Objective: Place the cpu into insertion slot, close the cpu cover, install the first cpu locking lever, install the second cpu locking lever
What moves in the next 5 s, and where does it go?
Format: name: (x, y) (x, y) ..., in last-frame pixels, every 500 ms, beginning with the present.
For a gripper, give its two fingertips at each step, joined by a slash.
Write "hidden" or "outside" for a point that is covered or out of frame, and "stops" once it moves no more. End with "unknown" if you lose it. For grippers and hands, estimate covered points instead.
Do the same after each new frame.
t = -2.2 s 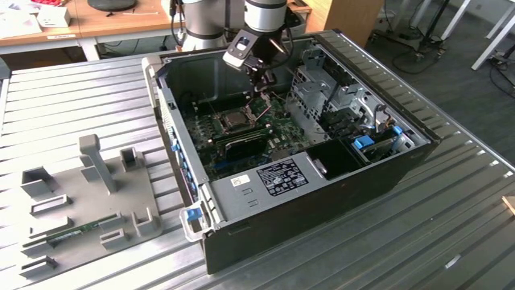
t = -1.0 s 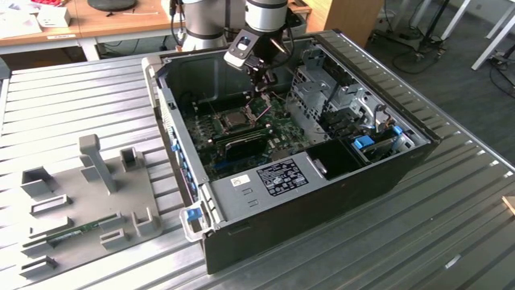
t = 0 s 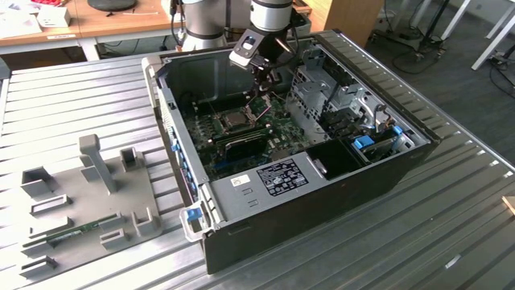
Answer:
gripper: (262, 95)/(262, 94) (265, 94)/(265, 94) (267, 93)/(267, 93) (270, 93)/(270, 93) (272, 92)/(272, 92) stops

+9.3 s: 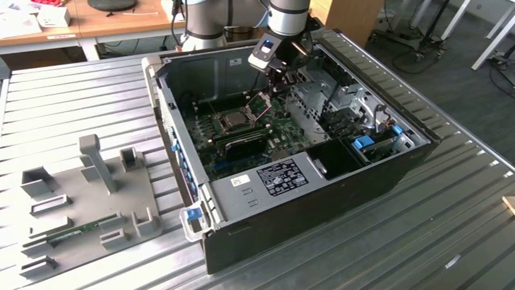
metal CPU socket cover: (258, 106) (257, 106) (256, 106) (255, 105) (254, 105) (253, 105) (251, 105) (250, 105) stops
gripper: (275, 95)/(275, 95) (275, 95)/(275, 95) (274, 95)/(274, 95) (271, 96)/(271, 96) (266, 97)/(266, 97) (261, 99)/(261, 99) (259, 99)/(259, 99) stops

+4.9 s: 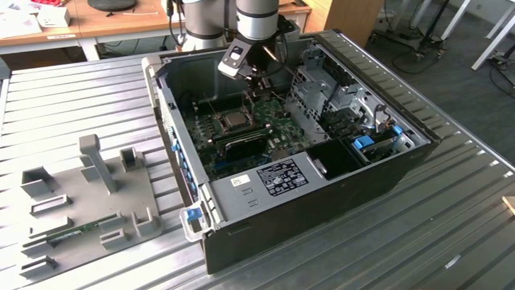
metal CPU socket cover: (247, 105) (242, 111) (238, 117) stops

